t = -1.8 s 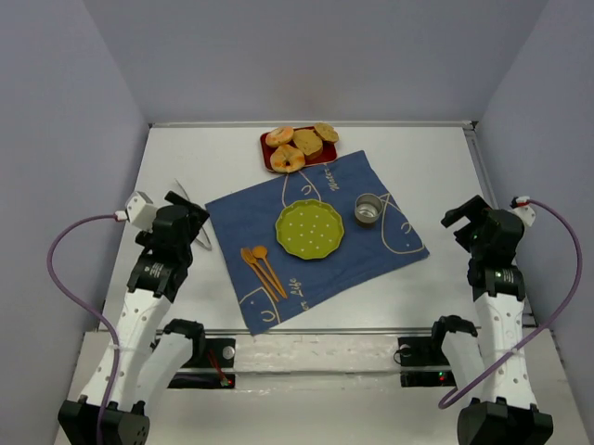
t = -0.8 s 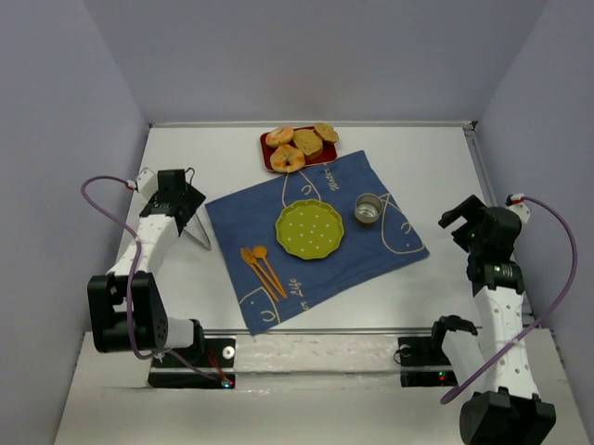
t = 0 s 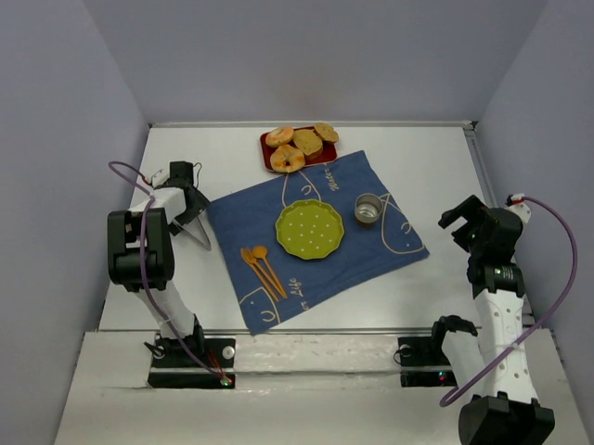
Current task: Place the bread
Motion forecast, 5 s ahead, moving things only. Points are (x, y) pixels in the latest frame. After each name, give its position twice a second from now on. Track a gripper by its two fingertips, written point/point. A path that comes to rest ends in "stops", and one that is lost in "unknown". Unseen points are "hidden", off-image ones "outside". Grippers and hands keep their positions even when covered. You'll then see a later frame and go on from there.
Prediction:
metal tongs: (185, 217) (186, 218) (202, 184) (231, 159) (262, 161) (265, 175) (264, 173) (265, 174) (265, 168) (268, 216) (270, 262)
large twisted bagel: (287, 159) (287, 159) (287, 159) (287, 159) (287, 157) (287, 156) (287, 155) (286, 153) (290, 147) (296, 191) (300, 234)
robot's left gripper: (178, 230)/(199, 212) (181, 225)/(193, 214) (191, 198)/(203, 187) (231, 146)/(247, 140) (254, 173)/(268, 169) (256, 183)/(269, 180) (257, 174)/(272, 171) (263, 180)/(271, 178) (266, 171)/(271, 170) (272, 227)/(278, 227) (265, 263)/(271, 262)

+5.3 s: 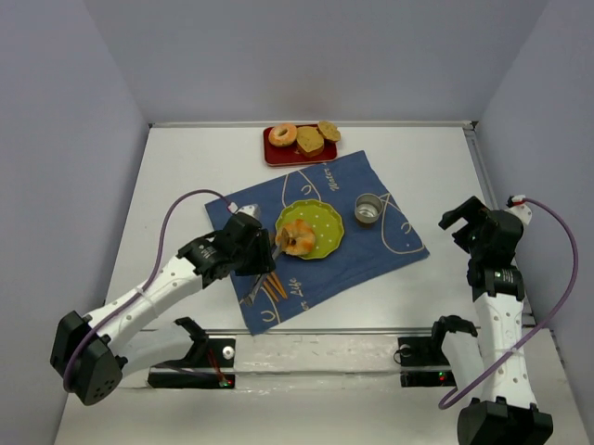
metal tongs: (268, 265) (270, 256) (277, 222) (314, 173) (323, 153) (318, 149) (320, 144) (319, 146) stops
robot's left gripper: (259, 267)/(274, 265) (257, 259)/(277, 257) (267, 227)/(287, 226) (313, 162)/(330, 161) (320, 161)/(334, 158) (311, 151)/(324, 146) (315, 150)/(327, 144) (313, 154)/(325, 149) (314, 155)/(324, 150) (317, 159)/(322, 156) (317, 143)/(322, 140)

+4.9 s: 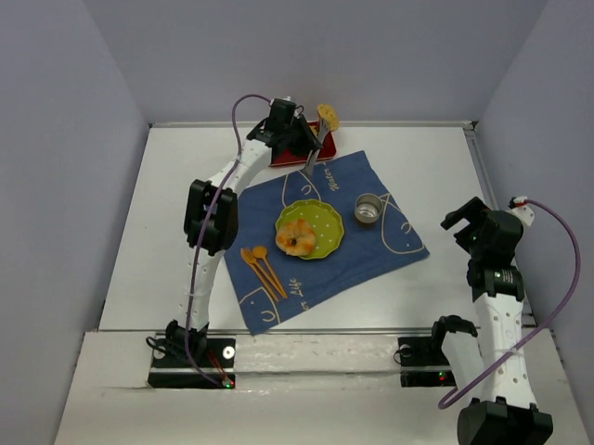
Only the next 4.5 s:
metal tongs: (316, 146) (311, 161) (300, 204) (290, 236) (290, 248) (294, 246) (261, 210) (184, 190) (176, 198) (176, 211)
thin bread slice: (328, 118) (333, 131) (327, 170) (319, 201) (323, 225) (328, 231) stops
robot's left gripper: (317, 149)/(321, 146) (312, 166)/(317, 165) (281, 215)/(286, 214) (286, 240)/(291, 240) (290, 254)/(298, 254) (291, 249)/(303, 250) (254, 212)/(270, 210) (177, 195)/(191, 186) (167, 209)/(182, 199) (164, 222)/(186, 205)

